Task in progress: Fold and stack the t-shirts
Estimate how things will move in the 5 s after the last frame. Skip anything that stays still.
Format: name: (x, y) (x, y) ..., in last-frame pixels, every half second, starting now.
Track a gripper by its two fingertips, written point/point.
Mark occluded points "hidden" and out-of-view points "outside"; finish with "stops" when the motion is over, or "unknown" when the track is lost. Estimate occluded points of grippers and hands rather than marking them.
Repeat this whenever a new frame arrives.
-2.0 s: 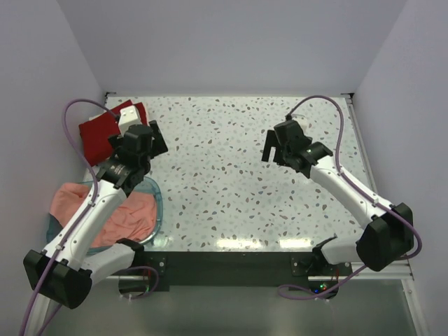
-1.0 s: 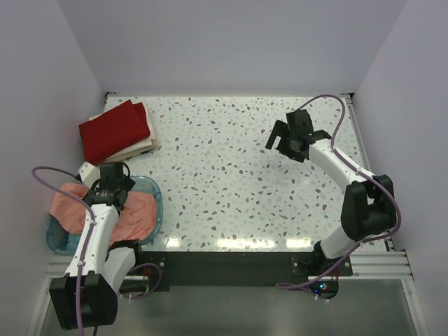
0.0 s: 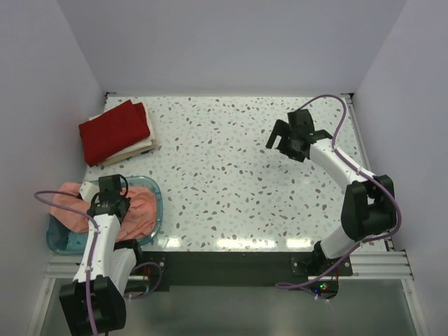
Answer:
salmon pink t-shirt: (106, 211) (105, 195) (149, 188) (201, 187) (245, 187) (247, 187) (247, 187) (249, 186) (255, 164) (261, 143) (268, 131)
robot's left gripper: (122, 207)/(122, 207) (105, 172)/(105, 172) (121, 108)/(121, 108) (183, 83)/(184, 83) (178, 169)/(190, 164) (193, 175)/(206, 171) (199, 181)/(213, 177) (208, 178)/(212, 177) (211, 166)/(211, 166) (186, 128)/(186, 128) (164, 96)/(164, 96)
robot's right gripper: (268, 147)/(289, 156) (264, 142)/(284, 151) (263, 131)/(283, 140) (277, 125)/(298, 135) (278, 155)/(297, 165) (282, 167)/(302, 177) (292, 183)/(311, 196) (298, 186)/(310, 195) (305, 183)/(305, 183) (335, 135)/(336, 136) (389, 97)/(389, 97)

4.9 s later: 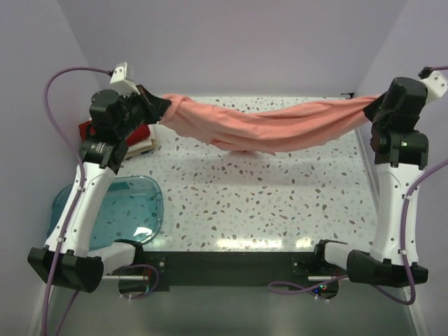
salmon pink t-shirt: (267, 125) (268, 153) (269, 167) (269, 167) (269, 167) (269, 167) (269, 167) (270, 168) (268, 163) (261, 131) (269, 110)
robot's left gripper: (169, 101)/(169, 101) (180, 98)/(188, 97) (187, 145)/(197, 143) (181, 181)/(191, 180) (180, 187)/(188, 187) (185, 183)/(185, 183) (181, 169)/(181, 169) (182, 169)/(182, 169) (184, 138)/(184, 138) (181, 56)/(181, 56) (148, 1)/(148, 1)
robot's right gripper: (378, 103)/(379, 103) (373, 88)/(375, 89) (329, 127)/(346, 138) (319, 159)/(334, 172) (332, 164)/(345, 180) (332, 178)/(344, 192) (330, 201)/(338, 210) (333, 205)/(334, 206) (345, 179)/(345, 179) (387, 106)/(387, 106) (415, 78)/(415, 78)

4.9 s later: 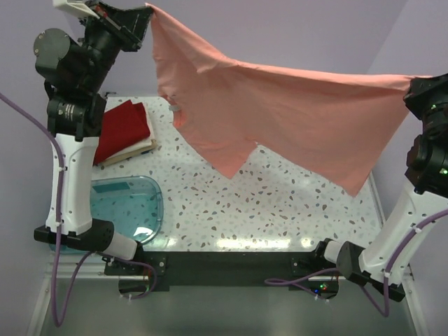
salmon pink t-shirt: (270, 107) (267, 130) (258, 68) (259, 100) (286, 146) (309, 174) (309, 174) (306, 173) (285, 162) (268, 154) (263, 151)
robot's left gripper: (150, 7)/(150, 7) (185, 23)/(185, 23) outside outside (192, 72)/(206, 69) (215, 88)/(231, 86) (252, 142)/(265, 140) (248, 149)/(262, 147) (219, 134)/(233, 128) (201, 126)/(216, 121) (200, 126)/(217, 124)
robot's right gripper: (418, 79)/(418, 79) (378, 91)/(378, 91) (411, 65)/(411, 65) outside (361, 113)/(369, 124) (340, 122)/(357, 138) (330, 144)/(347, 159) (324, 154)/(341, 169) (298, 159)/(315, 169) (279, 148)/(297, 156) (284, 144)/(303, 153)

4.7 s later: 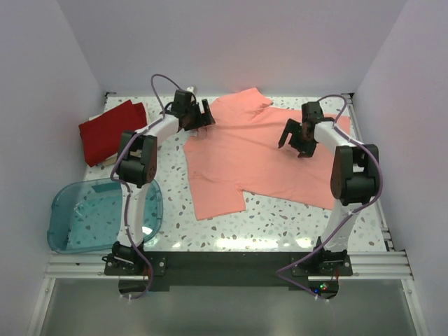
salmon pink t-shirt: (263, 151) (264, 151) (264, 151) (263, 146) (262, 142) (262, 142) (262, 142) (262, 142) (262, 143) stops
robot's left gripper: (199, 126)/(215, 122) (204, 139)/(221, 138) (204, 143)/(220, 141) (206, 128)/(222, 125) (203, 125)/(219, 123) (191, 144)/(205, 144) (183, 184)/(194, 184) (190, 186)/(197, 186) (192, 185)/(192, 185) (189, 189)/(189, 189) (186, 189)/(186, 189)
robot's right gripper: (280, 147)/(298, 155) (288, 157)/(307, 166) (287, 163)/(306, 172) (285, 154)/(303, 163) (282, 145)/(299, 154) (283, 142)/(300, 151) (284, 151)/(302, 161) (285, 152)/(303, 162) (300, 161)/(318, 172) (326, 189)/(335, 198) (332, 198)/(339, 204)

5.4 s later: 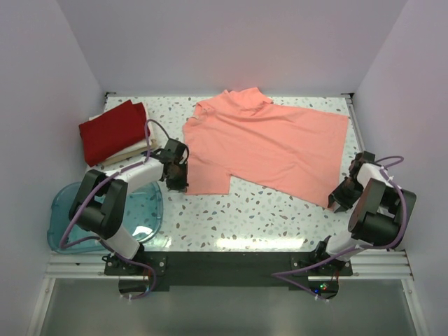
salmon pink t-shirt: (262, 146) (262, 146) (261, 150) (260, 154) (257, 158) (260, 155) (264, 148) (264, 145) stops
robot's left gripper: (186, 190)/(186, 190) (185, 191)/(185, 191) (181, 192)/(181, 192) (175, 194)/(175, 194) (172, 201)/(172, 201) (185, 168)/(185, 168) (201, 129)/(201, 129) (205, 119)/(205, 119) (205, 116)/(205, 116) (201, 115)/(201, 115) (202, 113)/(202, 113)
robot's right gripper: (330, 207)/(335, 211) (330, 207)/(331, 208) (329, 211)/(329, 211) (332, 214)/(332, 214) (332, 216)/(332, 216) (331, 204)/(331, 204) (334, 186)/(334, 186) (335, 176)/(335, 176) (337, 172)/(337, 172) stops

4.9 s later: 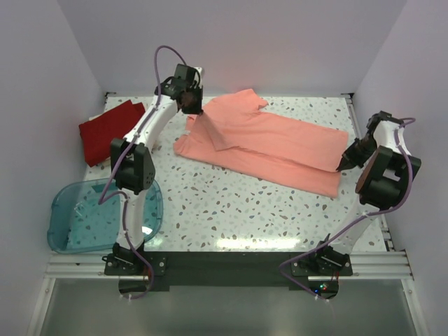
robot's left gripper: (201, 113)/(201, 113) (199, 111)/(214, 111) (178, 143)/(190, 142) (170, 153)/(179, 151) (172, 150)/(180, 150) (176, 155)/(180, 155) (177, 154)/(178, 154) (174, 152)/(174, 152) (171, 153)/(172, 153) (165, 152)/(167, 152) (181, 144)/(184, 145)
robot's right gripper: (338, 170)/(338, 170) (334, 161)/(343, 170) (323, 187)/(329, 191) (330, 192)/(335, 196) (330, 196)/(334, 199) (330, 197)/(333, 199) (332, 198)/(332, 198) (333, 199)/(333, 199) (333, 199)/(333, 199) stops

